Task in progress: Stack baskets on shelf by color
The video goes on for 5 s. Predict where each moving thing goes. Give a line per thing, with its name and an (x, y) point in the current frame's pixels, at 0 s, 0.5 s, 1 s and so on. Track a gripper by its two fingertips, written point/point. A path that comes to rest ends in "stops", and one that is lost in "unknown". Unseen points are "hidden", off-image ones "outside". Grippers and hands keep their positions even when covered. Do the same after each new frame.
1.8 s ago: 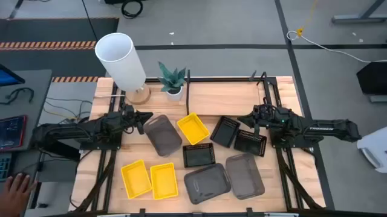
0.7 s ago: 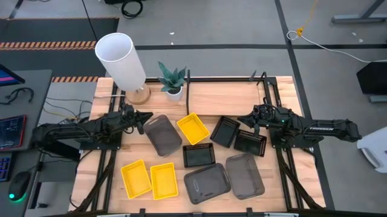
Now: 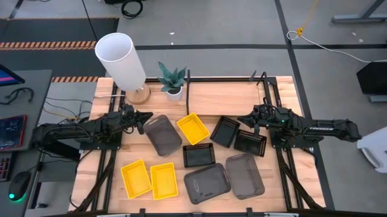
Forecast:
robot's right gripper: (237, 118)/(237, 117) (237, 118)/(237, 117) (237, 118)/(237, 117) (244, 105)/(244, 105) (248, 100)/(248, 100) (240, 108)/(239, 108) (228, 112)/(228, 112) (222, 110)/(222, 110) (233, 93)/(233, 93) (221, 120)/(221, 119) (224, 138)/(224, 137)

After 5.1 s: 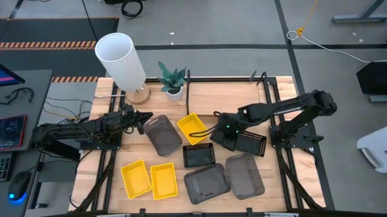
black perforated basket: (225, 131) (225, 131) (225, 131) (225, 131) (224, 132) (222, 133) (222, 130) (234, 131) (245, 135) (249, 141) (249, 142)
robot's right gripper: (224, 139)/(224, 139) (219, 144)/(220, 140) (217, 144)/(219, 137) (218, 147)/(219, 140) (219, 147)/(221, 141) (220, 148)/(220, 148) (217, 143)/(217, 143) (225, 132)/(225, 132) (237, 144)/(237, 144) (239, 144)/(239, 144) (237, 141)/(238, 142)

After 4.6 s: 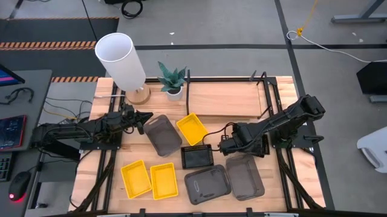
black perforated basket: (197, 156) (197, 156) (197, 156) (197, 156) (197, 156) (197, 156) (198, 157) (203, 155) (213, 146) (230, 137) (243, 135)
robot's right gripper: (238, 144)/(238, 144) (236, 141)/(238, 141) (231, 141)/(236, 140) (215, 141)/(220, 139) (209, 151)/(215, 149) (207, 156)/(213, 153) (209, 155)/(212, 153) (213, 151)/(213, 151) (219, 138)/(219, 138) (238, 129)/(238, 129) (256, 132)/(256, 132)

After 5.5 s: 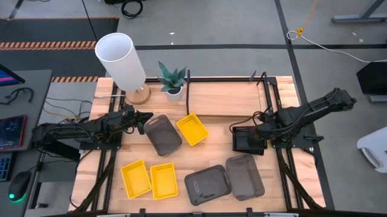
black perforated basket: (249, 143) (249, 143) (244, 142) (236, 143) (228, 144) stops
black perforated basket: (249, 143) (249, 143) (244, 143) (236, 144) (228, 145) stops
black perforated basket: (250, 138) (249, 140) (244, 142) (236, 143) (227, 144) stops
robot's left gripper: (153, 113)/(153, 114) (153, 113)/(154, 114) (153, 113)/(154, 114) (153, 113)/(153, 114) (153, 113)/(153, 114) (153, 113)/(154, 114) (153, 113)/(154, 114) (152, 110)/(152, 111) (152, 107)/(152, 108) (150, 117)/(150, 117) (149, 140)/(149, 140)
robot's right gripper: (262, 137)/(262, 137) (262, 139)/(262, 139) (255, 142)/(258, 142) (230, 146)/(236, 145) (233, 137)/(240, 136) (222, 131)/(227, 128) (196, 141)/(199, 135) (185, 138)/(187, 131) (189, 132)/(191, 125) (198, 130)/(200, 122) (208, 118)/(211, 110)

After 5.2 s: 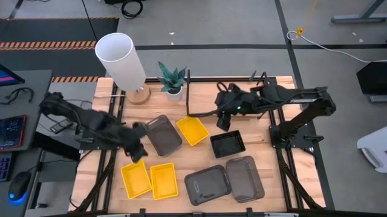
yellow basket: (136, 179) (136, 179) (136, 179) (136, 179) (135, 179) (136, 181) (150, 183) (159, 183) (163, 183) stops
robot's left gripper: (148, 155)/(148, 156) (135, 158)/(137, 160) (132, 162)/(133, 163) (133, 159)/(137, 166) (134, 163)/(134, 166) (132, 170)/(132, 170) (151, 169)/(151, 169) (161, 167)/(161, 167) (160, 165)/(161, 171) (177, 152)/(179, 158) (199, 134)/(202, 140)
robot's right gripper: (212, 111)/(215, 103) (213, 103)/(216, 95) (211, 107)/(214, 99) (209, 110)/(212, 102) (209, 115)/(212, 107) (209, 115)/(212, 107) (207, 114)/(210, 106) (207, 117)/(210, 109) (207, 118)/(210, 110) (207, 117)/(210, 109) (221, 101)/(224, 94)

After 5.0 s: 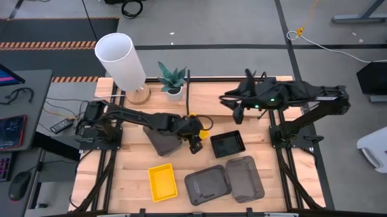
yellow basket: (163, 183) (163, 183) (163, 183) (163, 183) (163, 183) (163, 183) (163, 182) (162, 179) (162, 176) (162, 175) (166, 173)
yellow basket: (163, 183) (163, 183) (163, 183) (163, 183) (163, 183) (163, 183) (163, 182) (162, 179) (162, 176) (162, 175) (166, 173)
yellow basket: (192, 129) (192, 129) (193, 129) (187, 139) (170, 163) (161, 172) (160, 175) (161, 174) (161, 174) (162, 174) (166, 172)
robot's left gripper: (199, 134)/(202, 140) (198, 136)/(202, 144) (198, 141)/(200, 144) (198, 142)/(198, 142) (169, 180)/(169, 181) (163, 187)/(163, 187) (162, 189)/(162, 190) (164, 188)/(166, 195) (169, 185)/(172, 196) (168, 190)/(170, 194) (171, 189)/(171, 190)
robot's right gripper: (221, 101)/(224, 94) (225, 102)/(229, 95) (224, 105)/(228, 98) (225, 103)/(229, 96) (225, 101)/(229, 93) (224, 100)/(229, 92) (224, 100)/(228, 92) (224, 100)/(228, 92) (224, 100)/(228, 93) (225, 102)/(228, 94) (222, 94)/(226, 85)

